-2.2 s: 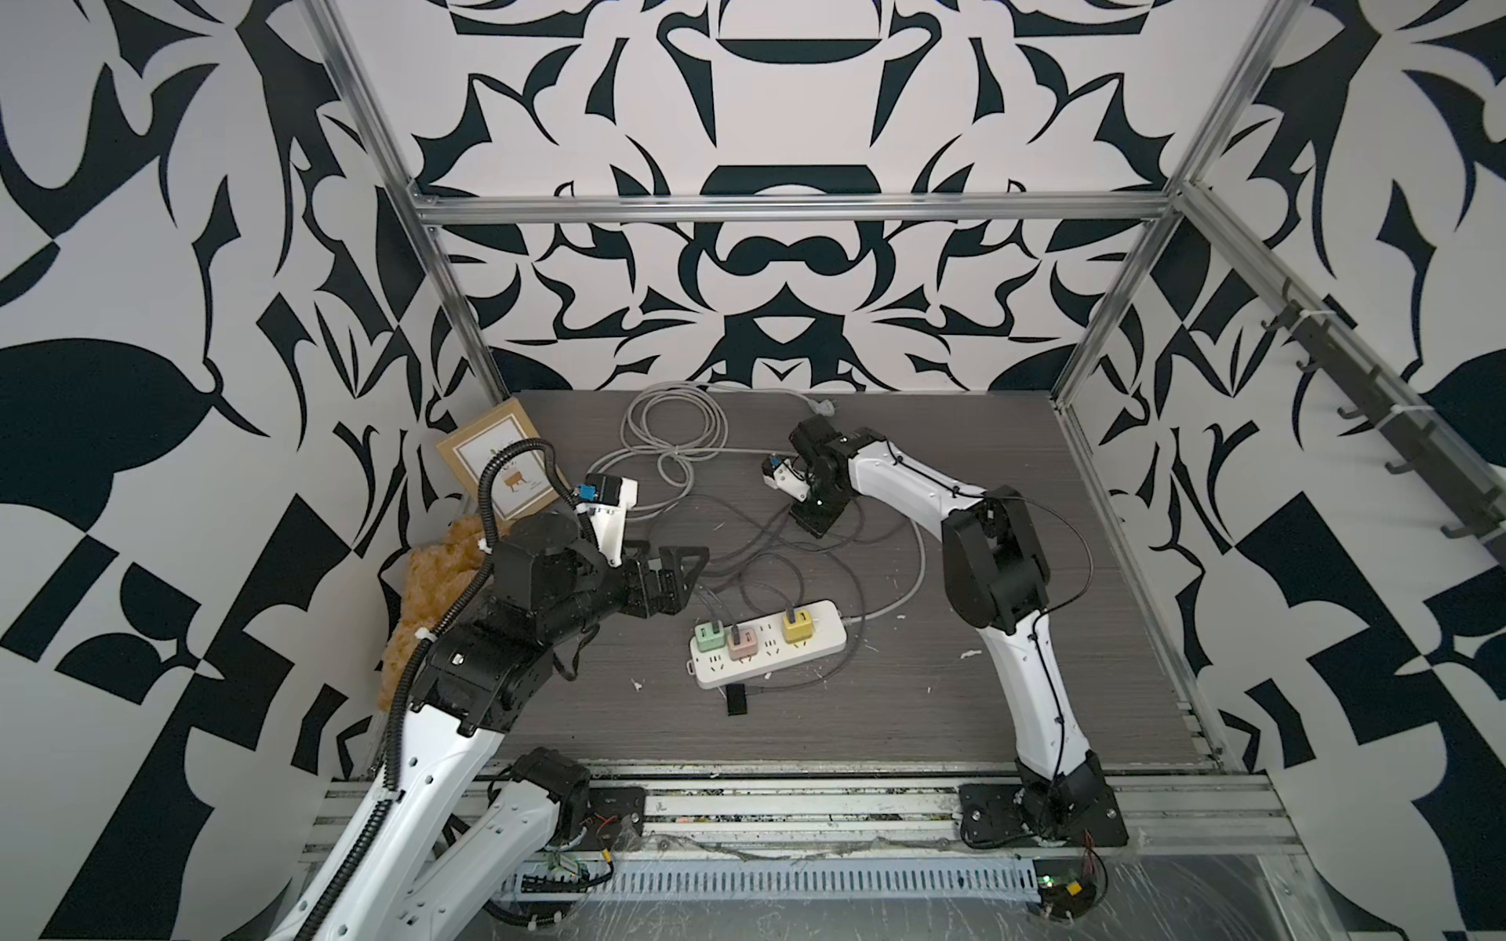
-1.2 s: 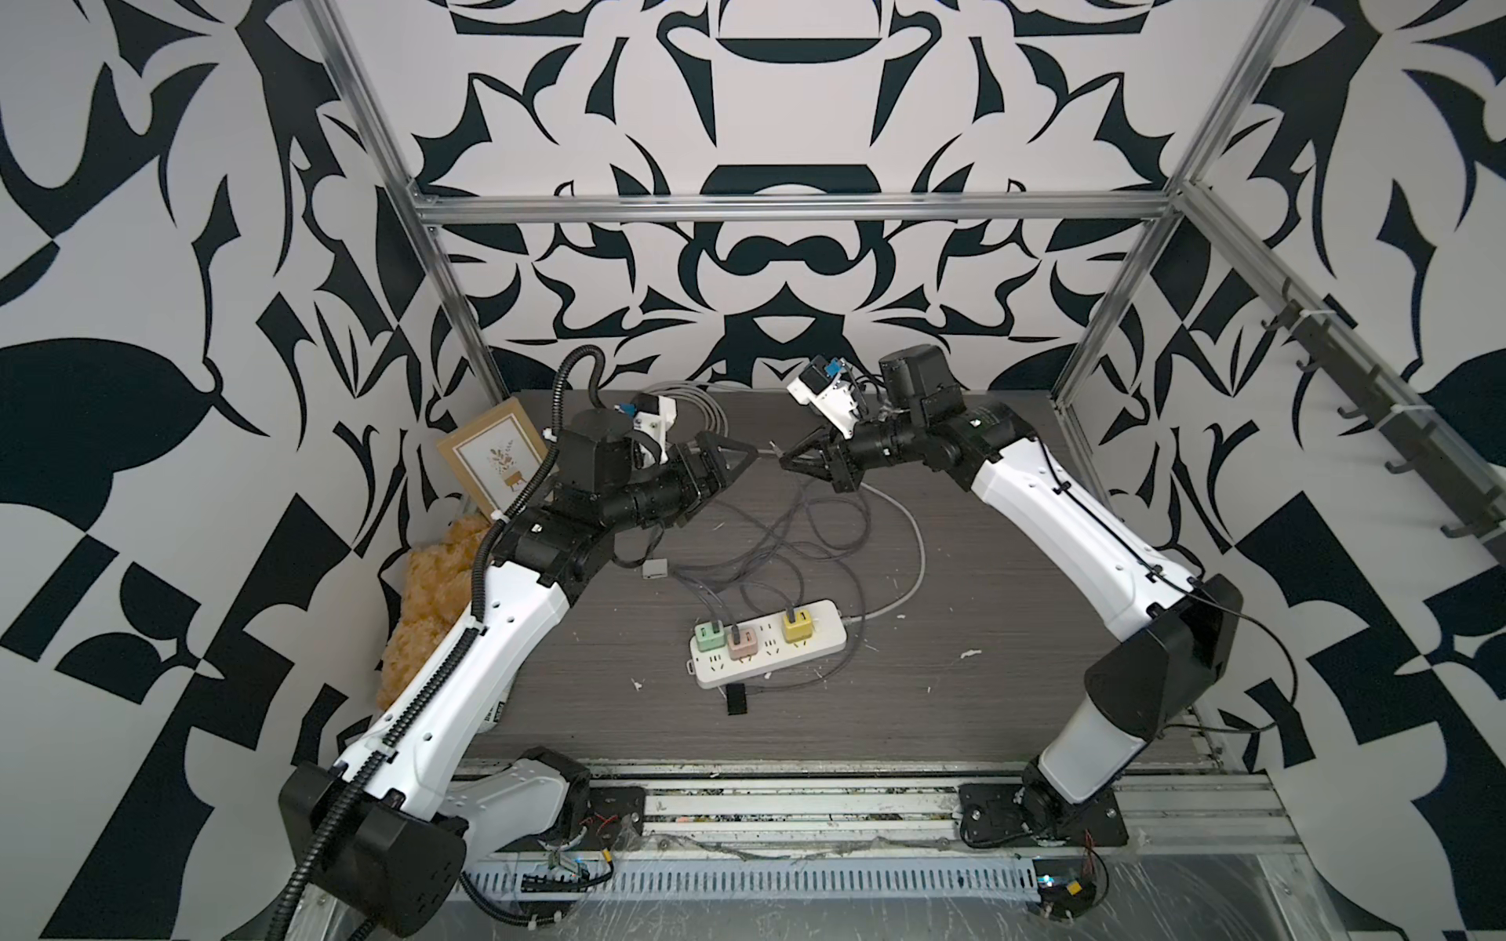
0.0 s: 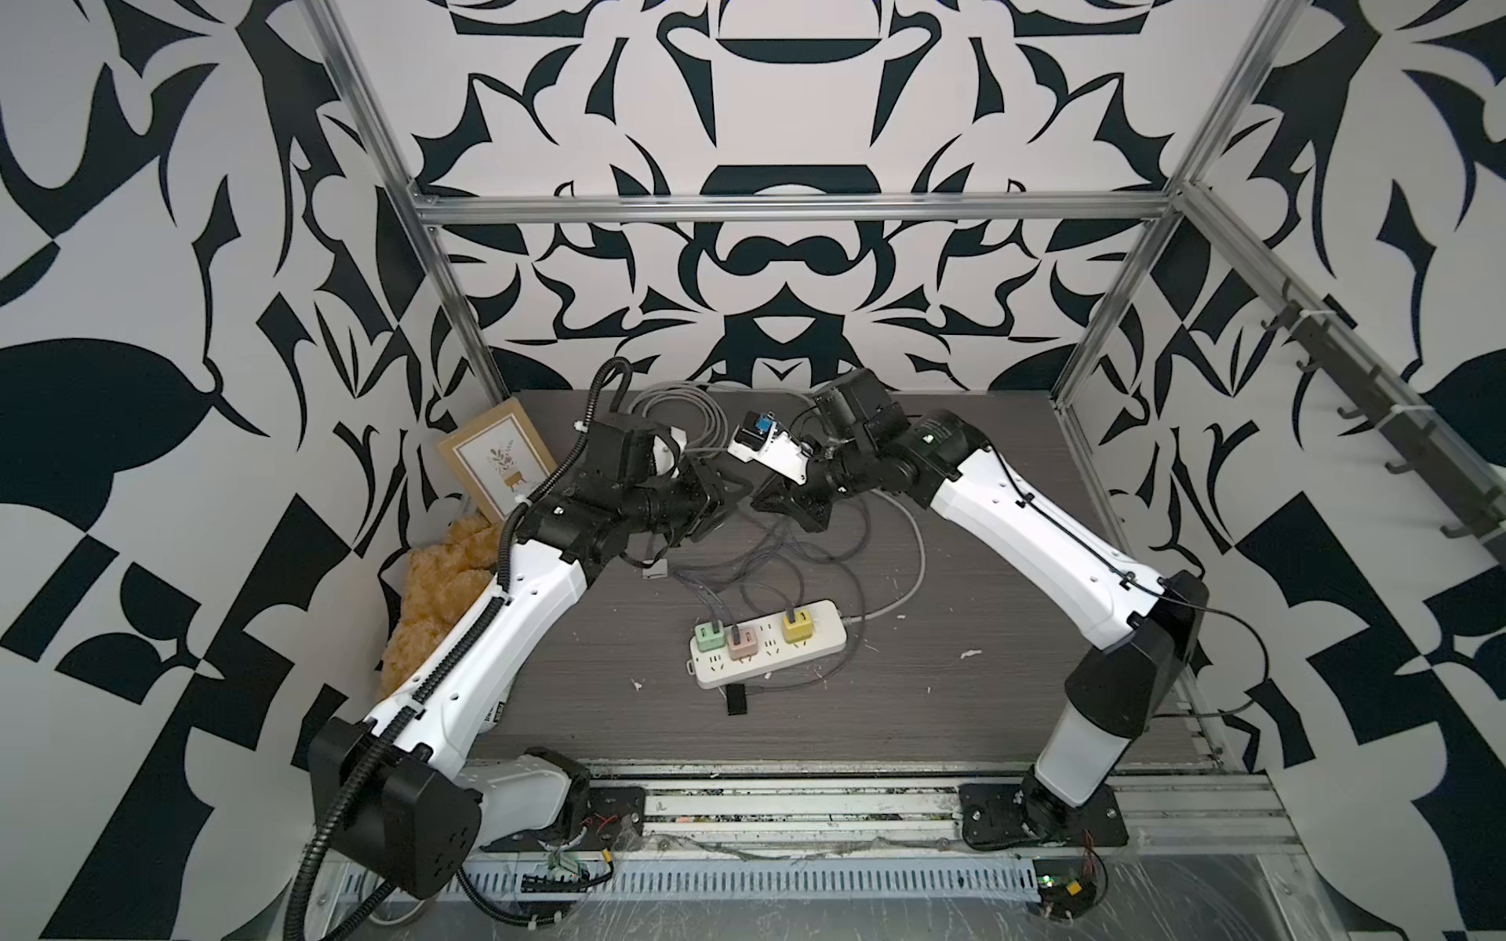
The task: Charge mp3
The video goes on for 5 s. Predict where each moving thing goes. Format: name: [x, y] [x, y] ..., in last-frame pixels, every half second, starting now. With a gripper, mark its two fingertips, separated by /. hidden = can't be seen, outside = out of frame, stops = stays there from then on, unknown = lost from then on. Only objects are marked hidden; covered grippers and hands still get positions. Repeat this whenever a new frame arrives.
robot's left gripper: [736, 506]/[751, 488] [738, 505]/[746, 495] [746, 504]/[750, 499] [748, 499]/[751, 495] [747, 468]/[749, 465] [743, 451]/[745, 448] [738, 449]/[740, 447] [739, 451]/[741, 449] [737, 455]/[738, 453] stops
robot's right gripper: [751, 504]/[751, 502] [752, 511]/[753, 509] [753, 515]/[754, 513] [752, 510]/[758, 498] [816, 451]/[826, 461] [757, 452]/[757, 469] [789, 459]/[784, 479] [735, 492]/[734, 511] [738, 477]/[735, 493] [745, 468]/[741, 482] [749, 468]/[746, 480]

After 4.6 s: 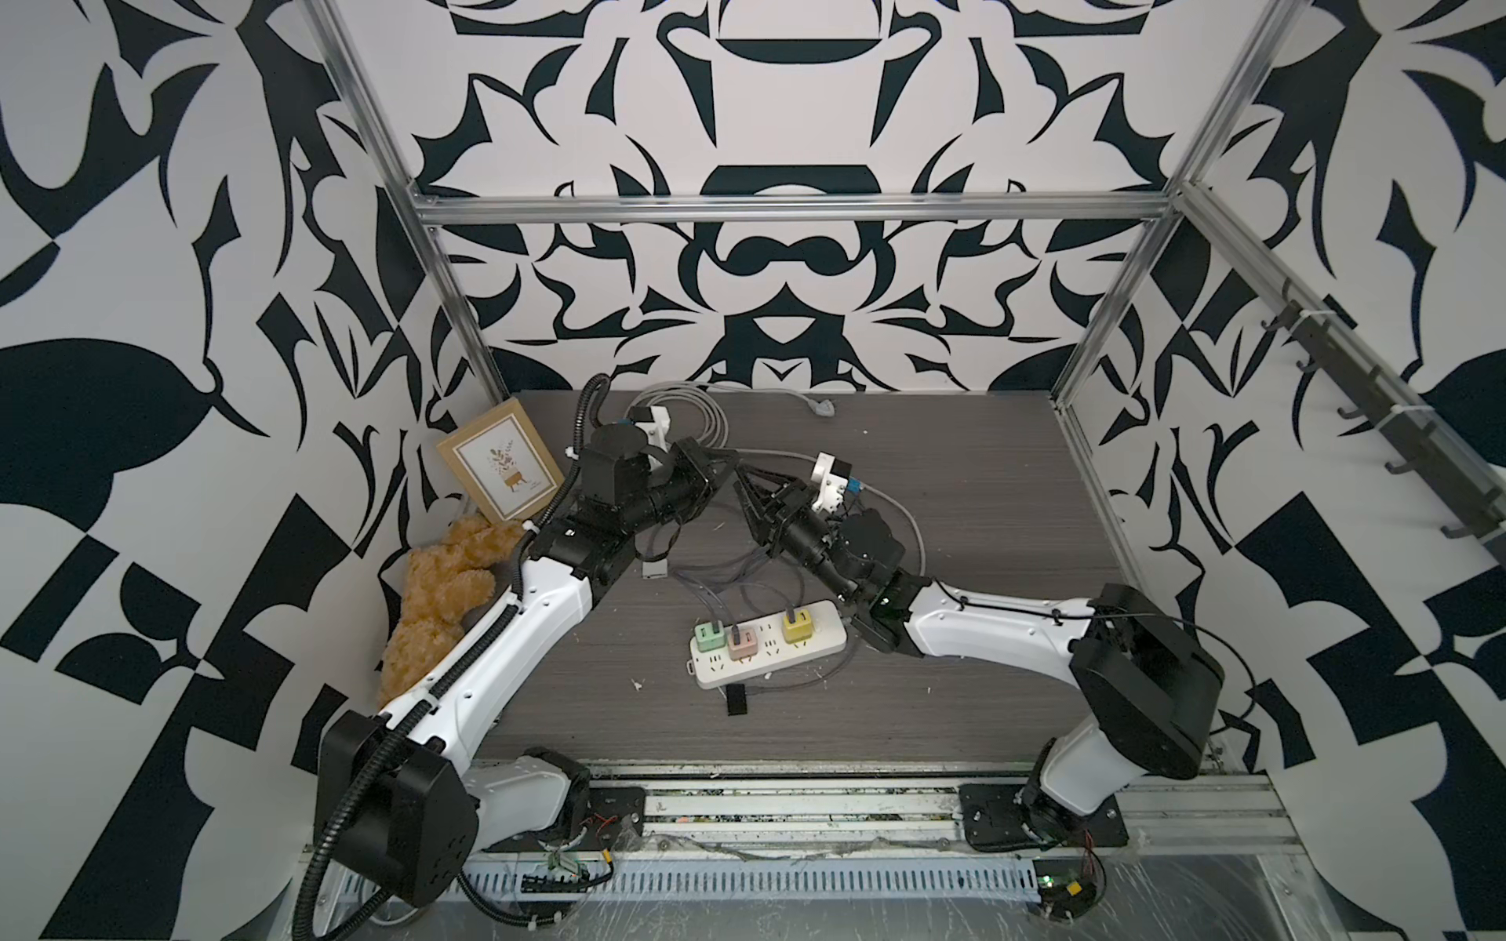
robot's left gripper: [735, 458]/[737, 455] [732, 465]/[734, 463] [736, 473]/[738, 471] [729, 495]/[745, 467] [735, 504]/[750, 471] [752, 490]/[760, 474] [758, 479]/[759, 475] [765, 474]/[766, 470] [778, 474]/[779, 471] [781, 475]/[782, 471] [749, 504]/[765, 471]
robot's right gripper: [746, 465]/[743, 480] [751, 468]/[748, 480] [761, 470]/[760, 476] [770, 473]/[770, 474] [778, 471]/[778, 473] [777, 472]/[777, 473] [777, 474]/[777, 475] [772, 468]/[773, 478] [793, 468]/[792, 479] [791, 476]/[791, 478] [792, 483]/[792, 485]

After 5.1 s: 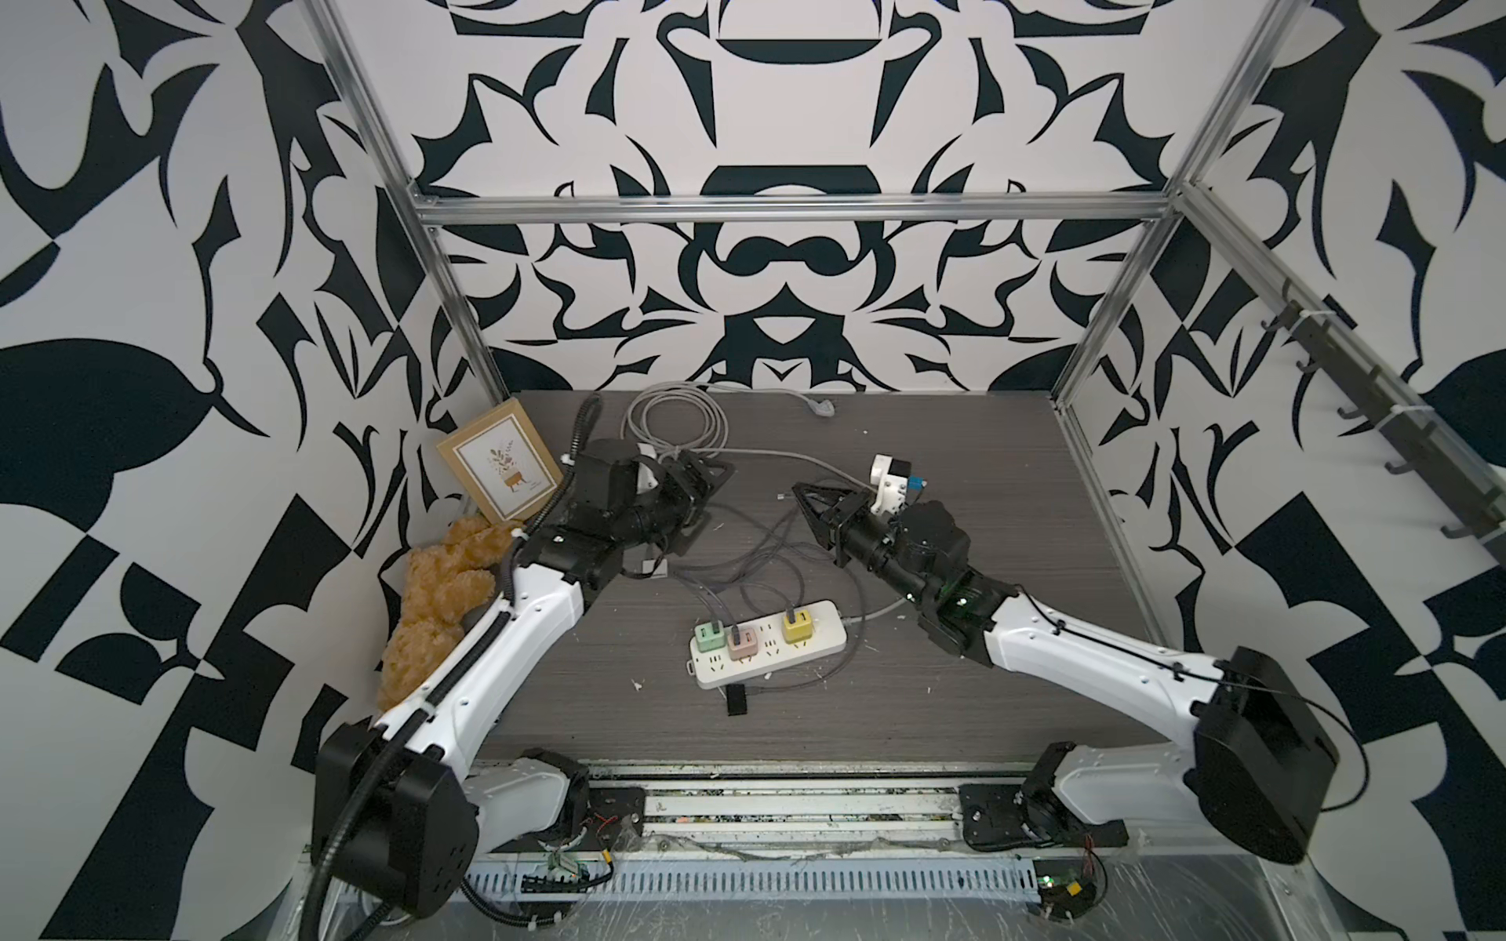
blue mp3 player: hidden hidden hidden [548, 522] hidden hidden hidden hidden [619, 566] [621, 572] hidden
robot's left gripper: [705, 514]/[729, 468] [578, 567]/[624, 519] [550, 538]/[594, 513] [537, 526]/[576, 503] [538, 538]/[571, 517] [534, 530]/[563, 509] [538, 525]/[560, 509] [568, 533]/[588, 522] [607, 574]/[628, 571] [606, 572]/[632, 565] [627, 619]/[629, 617]
robot's right gripper: [801, 486]/[802, 487] [853, 473]/[854, 474] [853, 482]/[854, 483] [836, 483]/[837, 484] [827, 482]/[828, 483] [823, 483]/[825, 484] [825, 483]/[825, 484] [826, 484]/[827, 485] [839, 483]/[839, 485] stops

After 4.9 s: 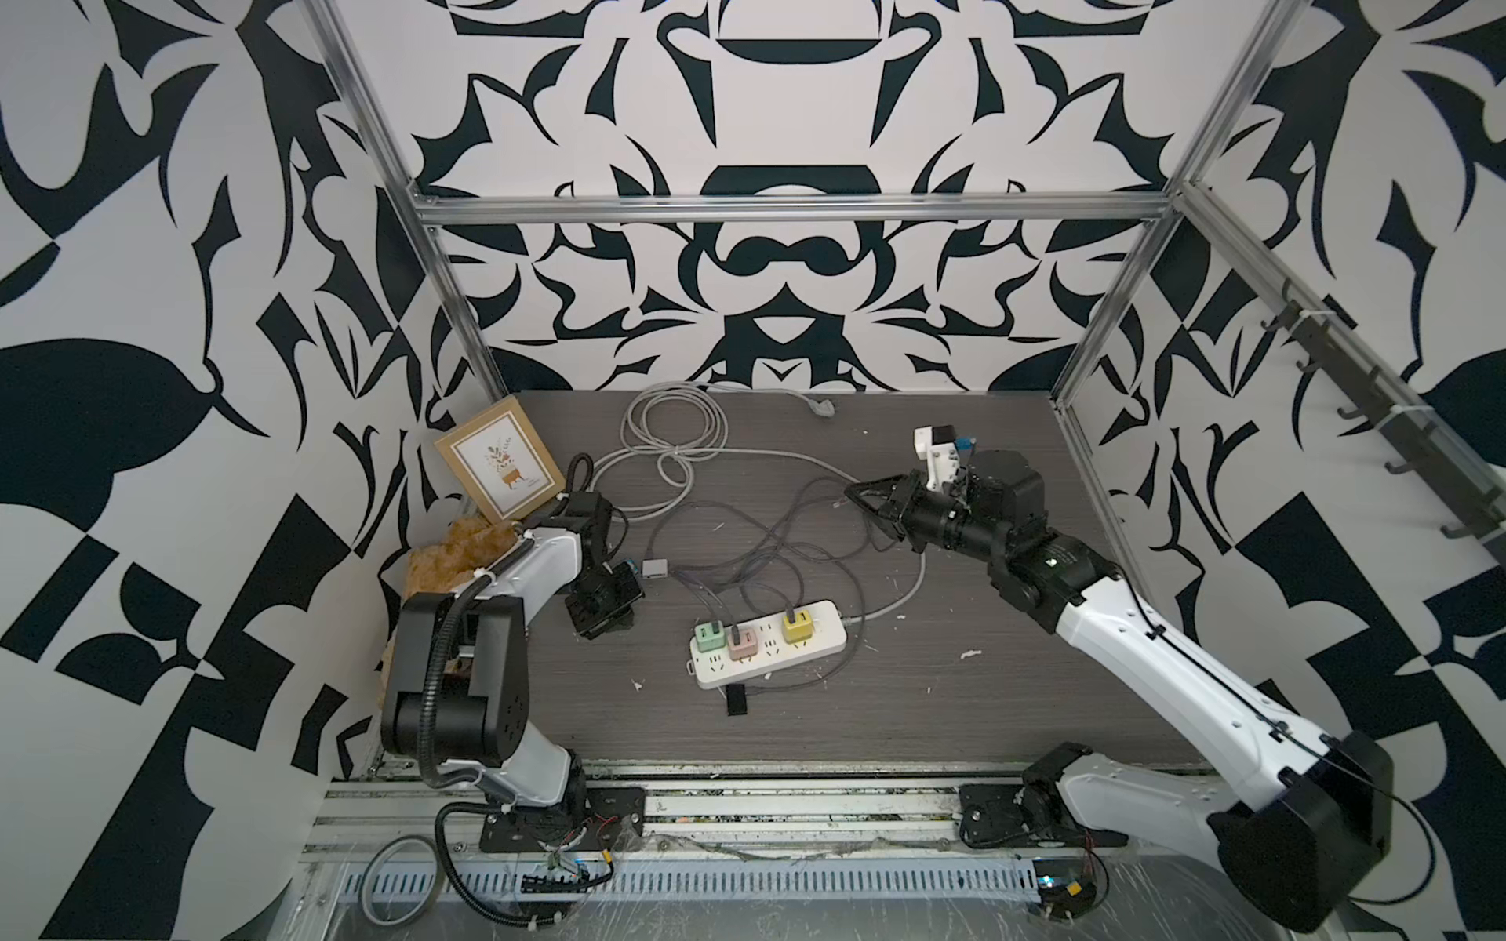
robot's left gripper: [628, 624]/[630, 623] [619, 582]/[620, 582] [617, 550]/[618, 549] [602, 565]/[636, 543] [621, 548]/[651, 533] [619, 557]/[646, 546] [621, 561]/[648, 550] [623, 554]/[649, 544] [622, 542]/[648, 534] stops

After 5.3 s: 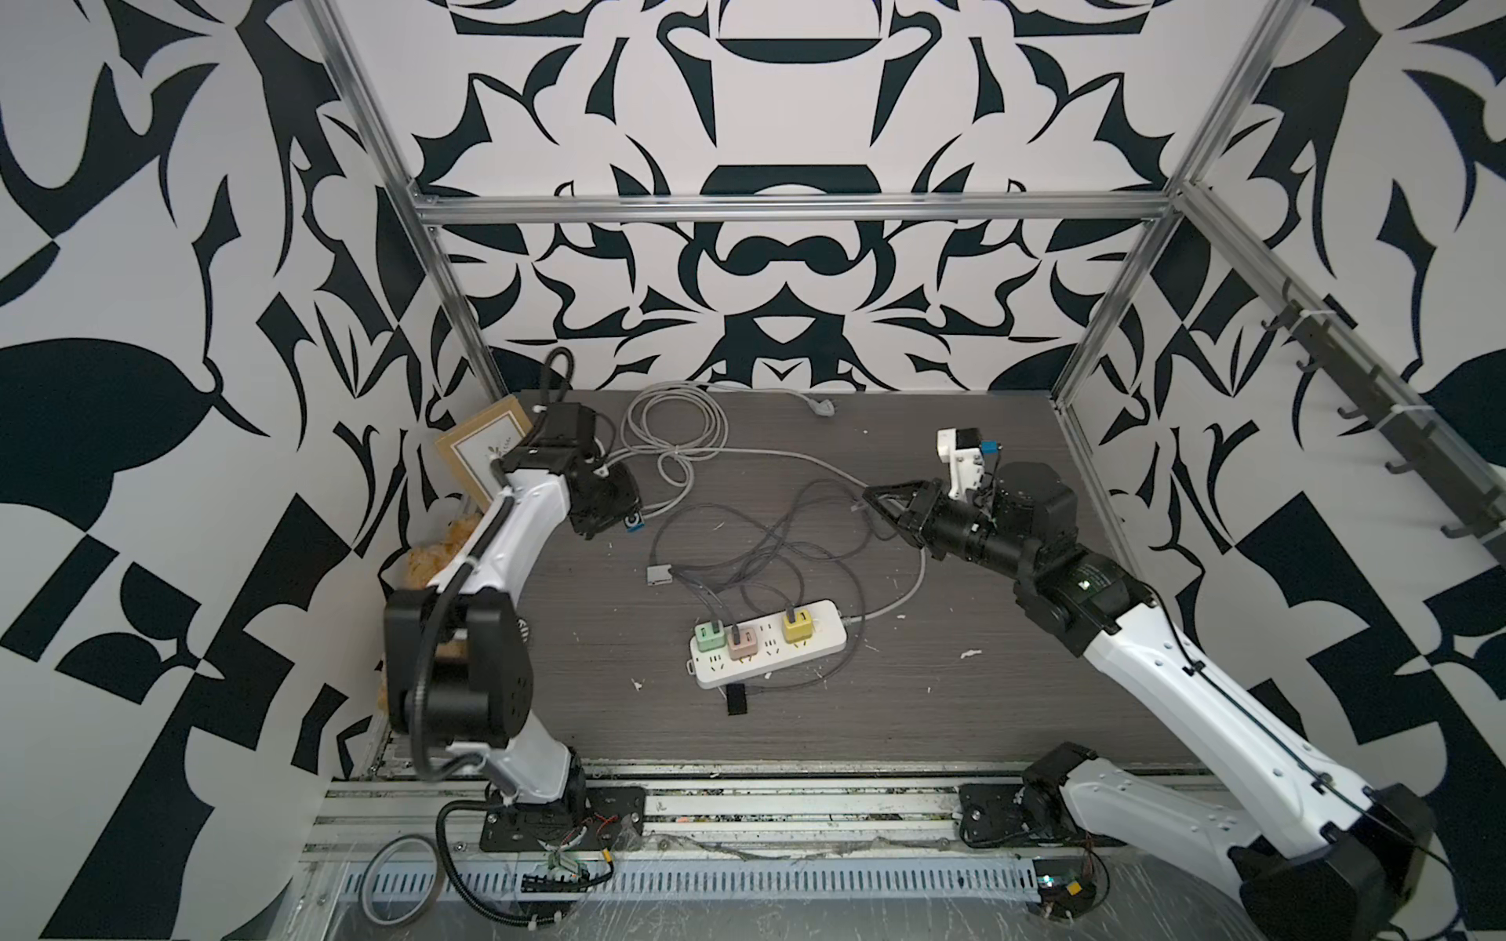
blue mp3 player: [631, 520] [711, 466] [732, 466] hidden [802, 710] hidden hidden hidden [788, 670] stops
white power strip with chargers: [767, 642] [767, 642] [767, 642] [767, 642] [767, 642] [754, 617] [732, 575] stops
dark grey charging cable: [798, 539] [795, 527] [797, 533] [819, 536] [819, 534] [812, 523] [800, 505] stops
black mp3 player: [737, 699] [737, 699] [737, 699] [737, 699] [737, 699] [720, 669] [693, 619] hidden hidden hidden hidden
robot's left gripper: [622, 512]/[637, 504] [709, 455]/[716, 448] [725, 461]/[734, 455] [827, 617]/[835, 631] [823, 698]/[828, 714] [787, 664]/[792, 679] [765, 613]/[769, 629] [797, 654]/[797, 687] [779, 624]/[801, 642] [765, 718]/[767, 717] [777, 694]/[778, 693]
robot's right gripper: [868, 490]/[869, 491] [823, 427]/[824, 428] [802, 440]/[803, 440] [902, 469]/[903, 471] [923, 487]/[925, 488] [927, 490]/[928, 491] [931, 489]/[933, 491] [943, 489]/[944, 490] [946, 492]/[947, 494] [931, 492]/[933, 494] [933, 504]/[934, 506]

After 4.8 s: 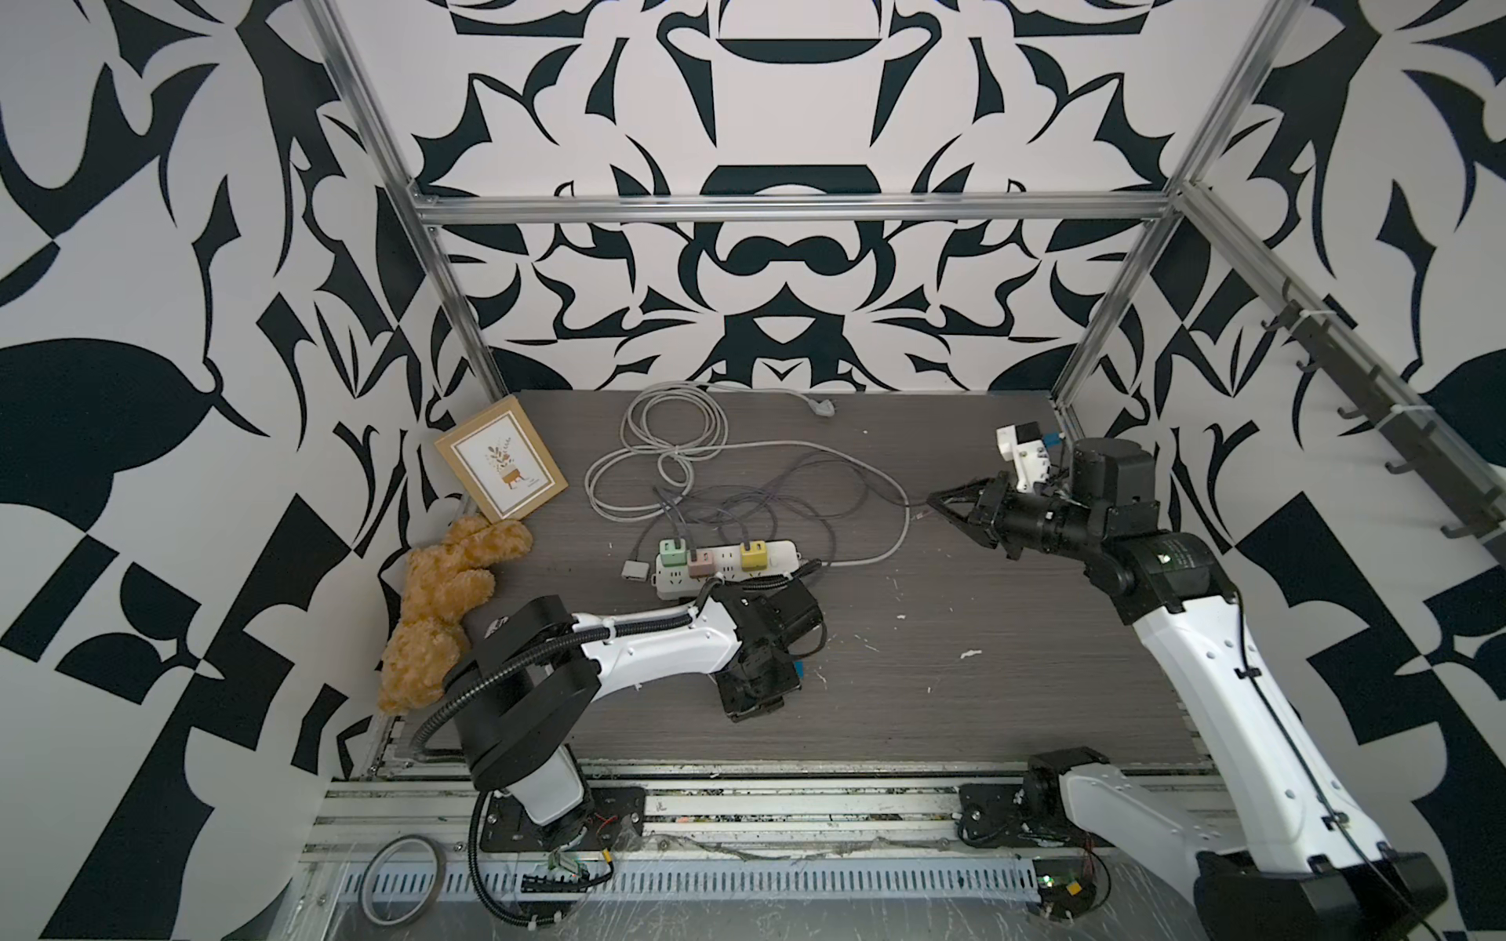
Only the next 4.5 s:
blue mp3 player: [793, 668] [802, 656] [808, 653] [812, 653] [811, 653] [807, 651] [804, 650] [793, 628] [785, 582] [790, 549]
robot's left gripper: [769, 708]/[771, 707] [788, 651]/[789, 651] [787, 624]/[827, 620] [802, 642]/[847, 668] [797, 643]/[829, 670] [797, 635]/[822, 655] [804, 639]/[818, 649] [789, 636]/[805, 642] [780, 566]/[793, 556] [776, 538]/[786, 526]
robot's right gripper: [931, 498]/[932, 499] [936, 507]/[937, 508] [938, 511]/[939, 513] [937, 511]/[938, 513] [937, 511]/[938, 513] [940, 512]/[941, 513] [941, 512]/[942, 513] [940, 516]/[941, 517] [881, 511]/[882, 512] [831, 529]/[832, 529]

